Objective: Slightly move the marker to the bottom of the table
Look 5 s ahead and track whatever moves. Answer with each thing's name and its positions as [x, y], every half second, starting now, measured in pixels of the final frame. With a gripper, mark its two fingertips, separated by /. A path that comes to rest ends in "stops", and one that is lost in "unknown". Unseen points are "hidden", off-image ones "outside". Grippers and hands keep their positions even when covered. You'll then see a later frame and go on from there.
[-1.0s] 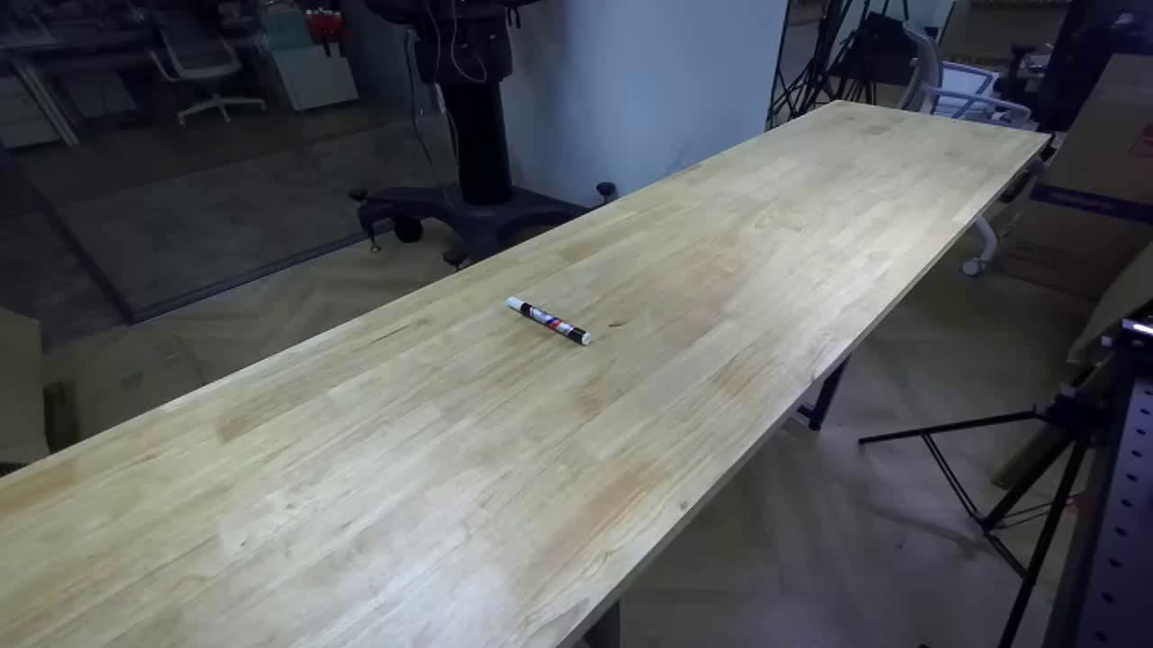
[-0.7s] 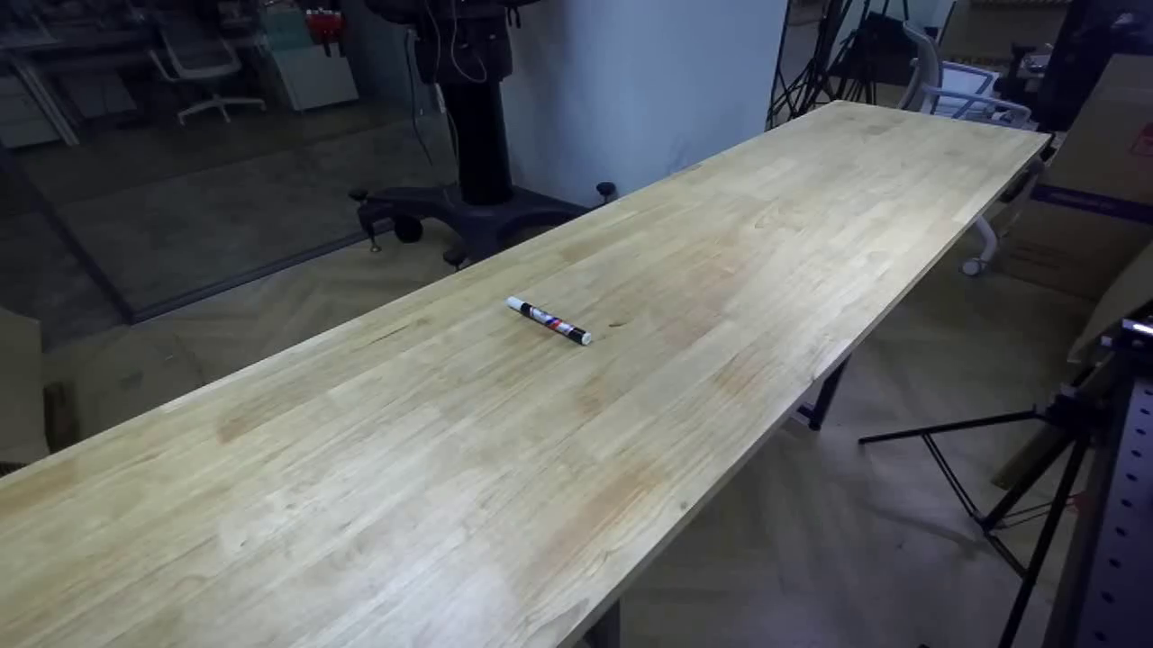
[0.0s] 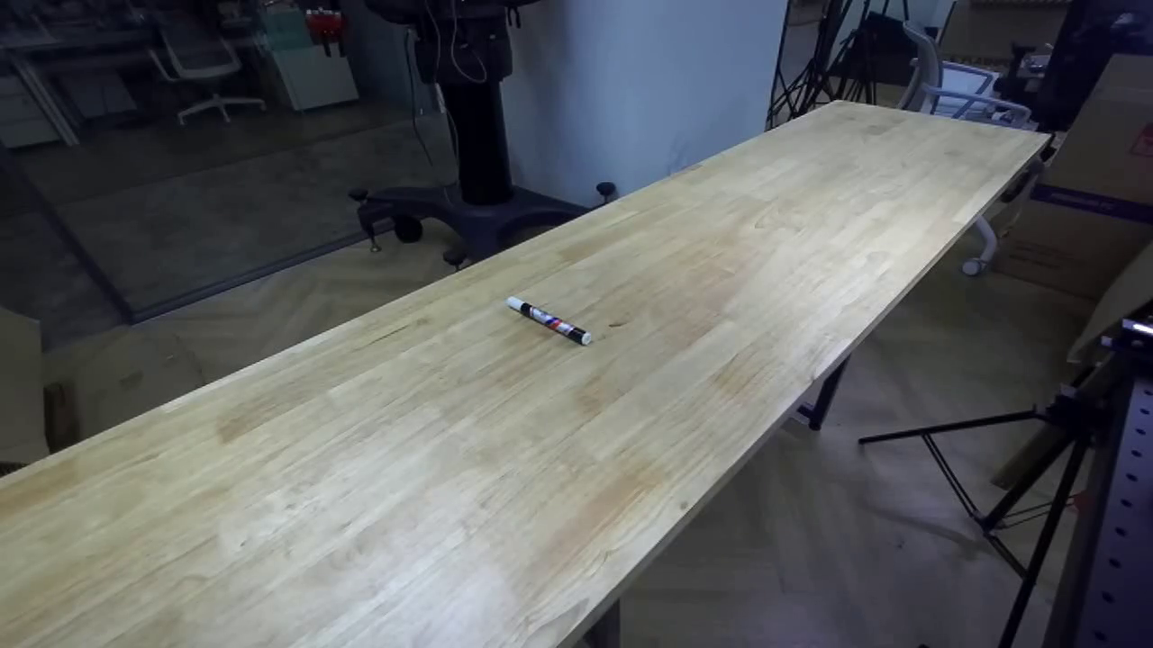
gripper: outside outside outside [639, 38]/[576, 62] [628, 60]/[567, 86] [618, 140]/[570, 170] [545, 212]/[494, 238] [537, 233]/[488, 261] [535, 258]/[491, 296] [537, 278]/[491, 315] [558, 302]/[507, 331]

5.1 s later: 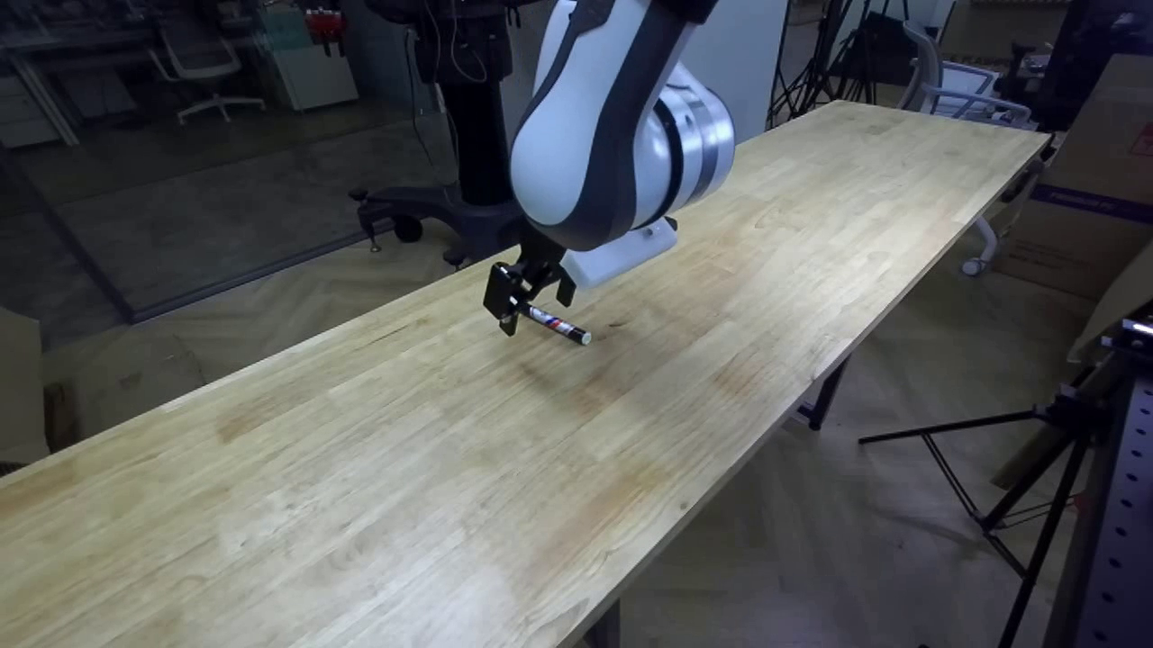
black and white marker: [548, 320] [548, 320] [548, 320] [548, 320] [548, 320] [548, 320] [551, 319] [556, 312] [559, 308] [571, 316] [619, 359]
gripper: [561, 304]/[510, 330] [591, 308]/[541, 331] [625, 317]/[579, 342] [632, 312]/[588, 340] [633, 289]/[594, 322] [603, 281]/[563, 312] [591, 296]/[556, 324] [576, 312]/[562, 323] [568, 312]/[561, 318] [579, 322]/[569, 327] [625, 360]/[613, 362]

